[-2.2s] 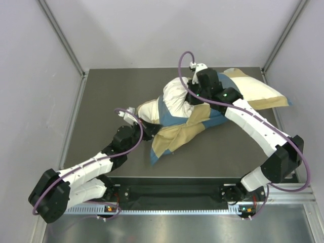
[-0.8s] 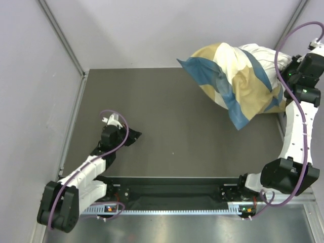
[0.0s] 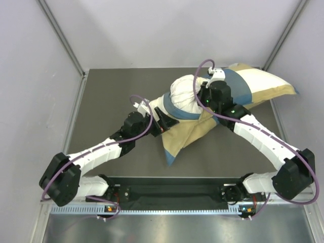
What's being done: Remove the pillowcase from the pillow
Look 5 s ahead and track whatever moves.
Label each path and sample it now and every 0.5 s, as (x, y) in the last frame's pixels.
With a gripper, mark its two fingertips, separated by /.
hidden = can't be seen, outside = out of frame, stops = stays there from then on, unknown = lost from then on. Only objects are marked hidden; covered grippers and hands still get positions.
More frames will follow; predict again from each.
white pillow: (215, 101) (215, 101) (216, 103) (215, 108) (210, 110) (212, 110) (214, 107) (214, 108) (215, 110) stops
blue, tan and cream pillowcase: (217, 106) (217, 106) (218, 107) (216, 112) (210, 115) (209, 115) (213, 113) stops
robot's left gripper: (170, 127)/(179, 121) (169, 125)/(178, 118) (179, 122)/(179, 122) (169, 130)/(169, 130) (165, 132)/(165, 132) (163, 135)/(163, 135) (170, 127)/(170, 127) (173, 127)/(173, 127) (173, 128)/(173, 128) (171, 127)/(171, 127) (161, 122)/(161, 122)
robot's right gripper: (196, 95)/(196, 95) (187, 102)/(187, 102) (189, 114)/(189, 114) (194, 111)/(194, 111) (198, 109)/(198, 109) (209, 108)/(209, 108) (210, 106)/(210, 106) (193, 103)/(210, 93) (168, 112)/(180, 98) (180, 120)/(193, 106) (188, 113)/(188, 113)

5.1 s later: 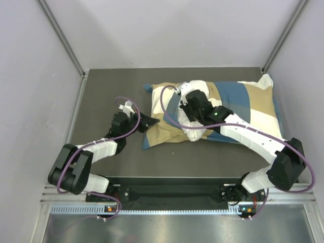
white pillow: (217, 111) (219, 110) (219, 112) (218, 115) (218, 115) (218, 115) (216, 115) (213, 115) (231, 110) (244, 108) (240, 111)
blue, tan and cream pillowcase: (215, 112) (217, 111) (217, 112) (216, 115) (216, 115) (216, 115) (214, 115) (212, 115) (227, 110) (238, 109) (238, 111)
robot's left gripper: (158, 120)/(158, 120) (159, 115)/(159, 115) (159, 109)/(159, 109) (166, 100)/(177, 101) (167, 121)/(179, 122) (168, 119)/(180, 119) (173, 119)/(173, 119) (168, 118)/(168, 118) (146, 108)/(146, 108) (136, 107)/(136, 107) (184, 104)/(197, 104)
robot's right gripper: (190, 111)/(190, 111) (204, 107)/(204, 107) (205, 108)/(205, 108) (188, 124)/(188, 124) (188, 124)/(188, 124) (188, 124)/(188, 124) (189, 126)/(189, 126) (198, 122)/(198, 122) (218, 116)/(218, 116) (241, 109)/(241, 109) (217, 117)/(217, 117)

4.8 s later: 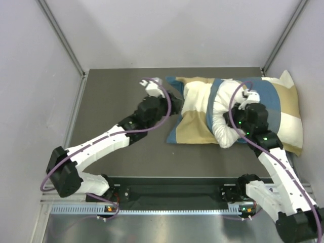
white pillow: (242, 111) (238, 111) (238, 111) (238, 111) (238, 111) (238, 111) (238, 112) (237, 113) (232, 113) (231, 112) (230, 111)
blue, tan and cream pillowcase: (238, 111) (238, 111) (238, 111) (238, 111) (238, 111) (238, 111) (238, 112) (237, 112) (232, 113) (228, 113) (228, 111)
robot's left gripper: (169, 101)/(180, 100) (184, 117)/(198, 117) (188, 117)/(202, 115) (187, 117)/(201, 115) (192, 115)/(207, 113) (191, 118)/(205, 116) (187, 115)/(201, 113) (197, 114)/(197, 114) (186, 114)/(186, 114) (171, 109)/(171, 109) (176, 108)/(176, 108)
robot's right gripper: (226, 115)/(226, 115) (213, 116)/(213, 116) (210, 115)/(210, 115) (209, 114)/(209, 114) (209, 115)/(209, 115) (209, 116)/(209, 116) (209, 116)/(209, 116) (211, 119)/(211, 119) (223, 118)/(223, 118) (233, 116)/(233, 116) (232, 116)/(232, 116)

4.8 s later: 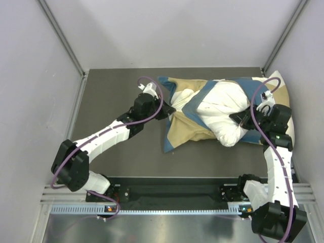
white pillow: (231, 111) (229, 110) (229, 111) (230, 111) (228, 112) (228, 114) (230, 115) (243, 115) (247, 117) stops
blue, tan and cream pillowcase: (227, 112) (229, 110) (231, 110) (231, 110) (230, 111) (227, 112) (225, 112) (236, 112) (241, 114) stops
robot's left gripper: (172, 109)/(172, 109) (180, 107)/(180, 107) (179, 107)/(179, 107) (176, 110)/(176, 110) (171, 113)/(171, 113) (168, 109)/(168, 109) (167, 106)/(167, 106) (121, 92)/(121, 92) (176, 89)/(186, 89) (209, 112)/(224, 117) (209, 112)/(225, 117)
robot's right gripper: (233, 116)/(233, 116) (224, 109)/(239, 109) (197, 99)/(214, 91) (188, 107)/(203, 97) (197, 108)/(197, 108) (202, 109)/(202, 109) (212, 108)/(212, 108) (244, 104)/(244, 104) (239, 110)/(239, 110) (237, 111)/(237, 111) (237, 112)/(237, 112)

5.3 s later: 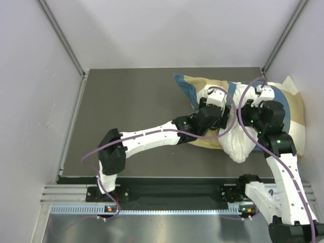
white pillow: (247, 118) (247, 118) (242, 118) (235, 118) (234, 117) (226, 116) (222, 116) (220, 116) (220, 118) (217, 120) (216, 119)
blue, tan and cream pillowcase: (243, 114) (243, 114) (240, 115) (233, 114) (232, 113) (228, 114) (225, 114) (223, 114) (221, 115) (218, 117) (215, 119)
robot's left gripper: (211, 110)/(226, 115) (215, 111)/(215, 111) (201, 110)/(201, 110) (184, 104)/(184, 104) (190, 103)/(190, 103) (185, 107)/(185, 107) (171, 115)/(171, 115) (171, 114)/(171, 114) (170, 115)/(170, 115) (164, 116)/(164, 116) (154, 109)/(154, 109)
robot's right gripper: (238, 111)/(238, 111) (236, 112)/(236, 112) (231, 114)/(231, 114) (227, 110)/(227, 110) (224, 109)/(236, 109) (207, 102)/(225, 94) (185, 110)/(203, 102) (178, 111)/(196, 102) (178, 122)/(194, 114) (189, 119)/(190, 119) (199, 113)/(200, 113)

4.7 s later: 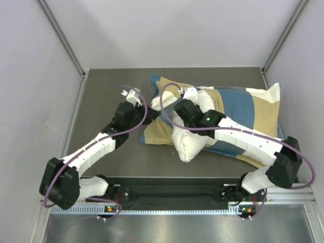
white pillow: (215, 120) (217, 118) (220, 116) (233, 112) (246, 114) (240, 123) (240, 124) (234, 125) (229, 125) (225, 120) (222, 115)
blue, tan and cream pillowcase: (215, 118) (214, 119) (216, 117) (229, 116) (246, 119) (241, 125) (241, 126) (234, 129) (227, 132) (222, 130) (218, 128)
robot's left gripper: (158, 111)/(158, 111) (146, 105)/(146, 105) (147, 102)/(147, 102) (111, 96)/(111, 96) (151, 89)/(157, 88) (193, 97)/(209, 102) (193, 112)/(208, 116) (204, 116)/(204, 116) (189, 111)/(189, 111) (175, 108)/(175, 108) (174, 106)/(175, 106)
robot's right gripper: (191, 117)/(191, 116) (208, 108)/(208, 108) (218, 105)/(218, 105) (249, 95)/(249, 95) (247, 102)/(248, 102) (231, 114)/(232, 114) (231, 116)/(231, 116) (228, 117)/(228, 117) (235, 113)/(235, 113) (237, 104)/(238, 103) (236, 100)/(237, 100)

